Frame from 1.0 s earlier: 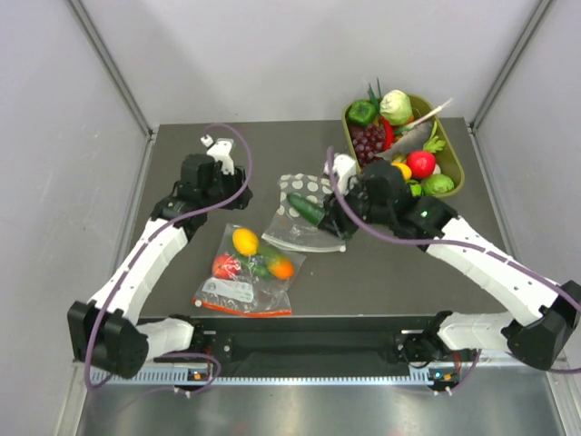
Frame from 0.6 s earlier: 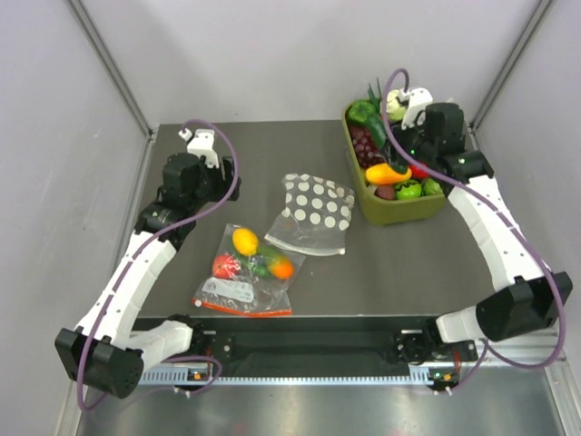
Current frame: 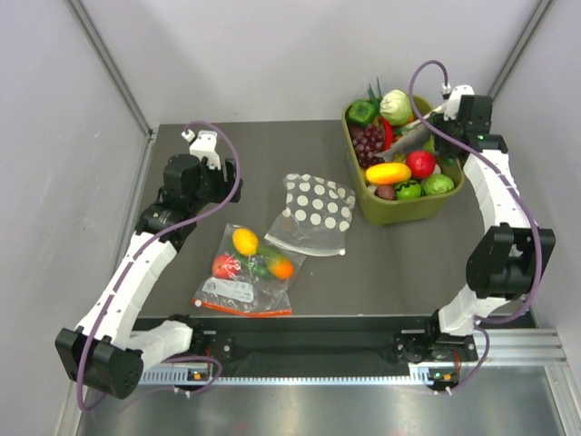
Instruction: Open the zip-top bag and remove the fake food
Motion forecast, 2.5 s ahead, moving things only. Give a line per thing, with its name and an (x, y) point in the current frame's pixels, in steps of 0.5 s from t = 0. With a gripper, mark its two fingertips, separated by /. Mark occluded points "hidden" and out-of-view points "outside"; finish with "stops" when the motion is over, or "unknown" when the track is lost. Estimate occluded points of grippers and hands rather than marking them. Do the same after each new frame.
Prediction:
robot's left gripper: (217, 178)/(241, 181) (217, 178)/(241, 181) (219, 179)/(243, 182) (219, 180)/(244, 183) (210, 175)/(238, 177) (198, 167)/(229, 168)
robot's right gripper: (438, 145)/(451, 143) (440, 159)/(454, 157) (433, 164)/(458, 160) (443, 157)/(475, 153) (417, 183)/(450, 183) (415, 185)/(447, 183)

